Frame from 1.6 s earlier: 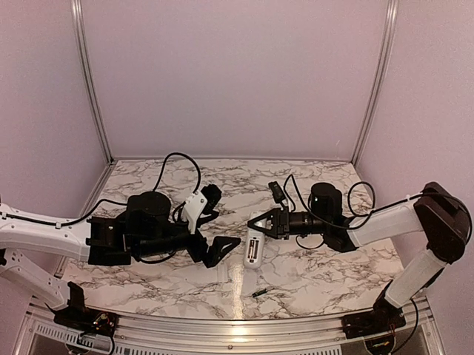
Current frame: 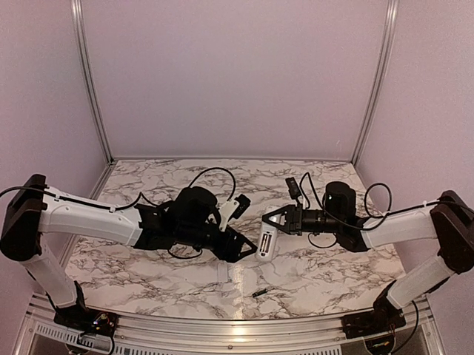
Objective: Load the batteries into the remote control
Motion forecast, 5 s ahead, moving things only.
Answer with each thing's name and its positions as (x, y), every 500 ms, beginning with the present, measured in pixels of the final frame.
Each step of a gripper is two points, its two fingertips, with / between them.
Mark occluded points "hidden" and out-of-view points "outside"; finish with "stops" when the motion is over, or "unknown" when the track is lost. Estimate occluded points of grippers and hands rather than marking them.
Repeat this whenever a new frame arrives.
white remote control: (268, 234) (274, 236) (281, 239) (287, 241) (293, 243) (300, 245) (291, 251) (282, 252) (283, 250) (290, 241) (295, 237)
robot's left gripper: (242, 240)/(256, 249) (240, 266)/(247, 278) (255, 279)/(259, 291) (261, 287)/(263, 296) (250, 288)/(250, 293) (239, 280)/(236, 290) (243, 289)/(242, 297) (254, 289)/(256, 300) (248, 279)/(256, 288) (256, 278)/(277, 292) (253, 283)/(276, 292)
robot's right gripper: (263, 218)/(264, 219) (287, 217)/(288, 218) (293, 221)/(294, 222) (298, 222)/(299, 224) (297, 223)/(299, 225) (296, 228)/(297, 230) (282, 234)/(284, 236) (277, 237)/(278, 239) (276, 234)/(278, 236) (287, 223)/(289, 224) (290, 221)/(292, 223)

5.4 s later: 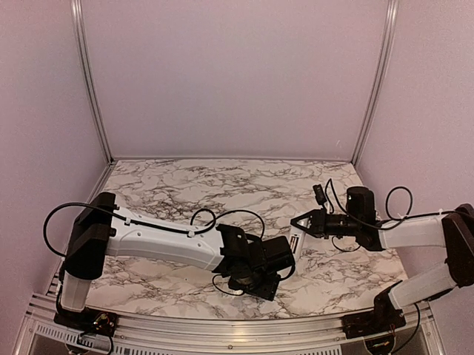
small black and green battery: hidden hidden hidden hidden hidden hidden hidden hidden hidden (207, 246) (205, 260)
robot's left gripper: (247, 285)/(271, 291) (243, 293)/(265, 300) (250, 295)/(272, 301) (249, 291)/(271, 297) (249, 289)/(270, 295) (249, 287)/(268, 292) (253, 286)/(267, 293) (255, 287)/(256, 288) (227, 245)/(228, 245) (205, 242)/(206, 241) (201, 261)/(207, 257)

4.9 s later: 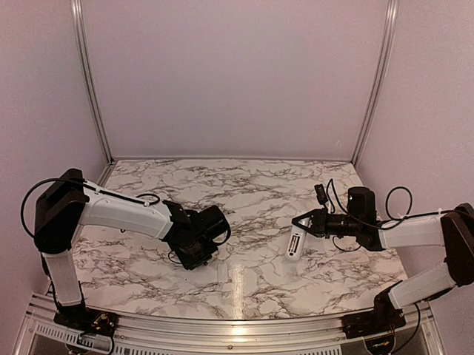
robot's left gripper: (202, 260)/(204, 259) (200, 261)/(213, 253) (192, 205)/(222, 219) (201, 209)/(203, 240) (206, 243)/(199, 263) (211, 249)/(204, 266) (212, 252)/(209, 260) (213, 249)/(212, 252) (220, 247)/(221, 249) (217, 245)/(222, 252) (213, 247)/(215, 250)

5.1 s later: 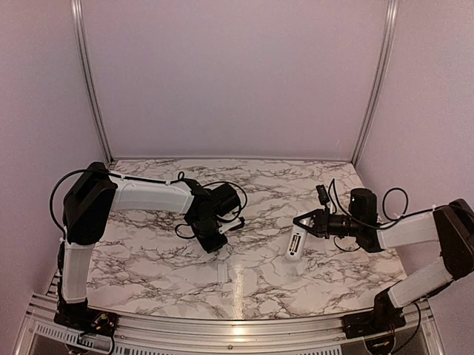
white remote control: (298, 236) (287, 227) (272, 220) (262, 220) (257, 220) (258, 220) (259, 220) (260, 219) (259, 218) (259, 223) (256, 232)
small black and green battery: hidden hidden (239, 199) (248, 216) (255, 222) (257, 220) (257, 221) (258, 222) (256, 224) (256, 228) (255, 238)
robot's left gripper: (213, 248)/(214, 249) (226, 204)/(227, 206) (248, 207)/(249, 208) (256, 218)/(257, 219) (257, 217)/(259, 218) (257, 217)/(258, 218) (256, 223)/(258, 224) (256, 222)/(263, 226) (245, 213)/(257, 218) (227, 206)/(246, 221) (232, 228)/(236, 244)
robot's right gripper: (294, 220)/(296, 222) (283, 212)/(284, 213) (263, 207)/(264, 208) (253, 203)/(253, 204) (253, 200)/(254, 202) (254, 199)/(255, 201) (255, 201)/(257, 203) (256, 200)/(257, 202) (256, 199)/(257, 202) (255, 203)/(255, 205) (249, 221)/(250, 222)

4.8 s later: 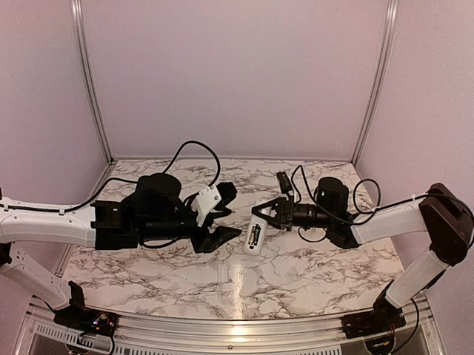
white remote control: (258, 227) (255, 238) (251, 246) (249, 248) (249, 249) (249, 250) (250, 252) (251, 253) (252, 251) (253, 246) (255, 233)
small black and green battery: (256, 233) (254, 244) (251, 253) (249, 256) (248, 257) (249, 259) (250, 261) (251, 262) hidden hidden (256, 239)
robot's left gripper: (230, 213)/(240, 232) (236, 240)/(238, 252) (244, 241)/(245, 253) (247, 244)/(248, 254) (248, 246)/(249, 253) (250, 249)/(250, 253) (251, 254)/(251, 257) (250, 254)/(250, 257) (253, 258)/(253, 260) (252, 262)/(252, 266) (232, 214)/(246, 248)
robot's right gripper: (252, 211)/(253, 213) (246, 227)/(247, 228) (242, 232)/(243, 233) (240, 232)/(241, 234) (240, 232)/(241, 234) (240, 234)/(241, 235) (240, 237)/(242, 239) (242, 238)/(243, 239) (243, 236)/(245, 238) (246, 230)/(247, 231) (248, 217)/(249, 217)

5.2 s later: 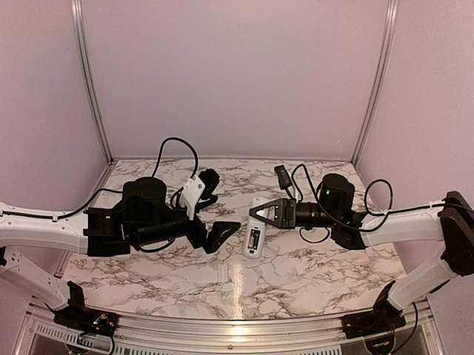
robot's left gripper: (217, 199)/(240, 226) (239, 232)/(252, 244) (244, 228)/(253, 234) (248, 229)/(256, 234) (251, 228)/(256, 231) (249, 226)/(257, 229) (233, 211)/(251, 219) (242, 219)/(257, 225) (250, 223)/(259, 227) (248, 221)/(260, 225) (247, 211)/(267, 220)

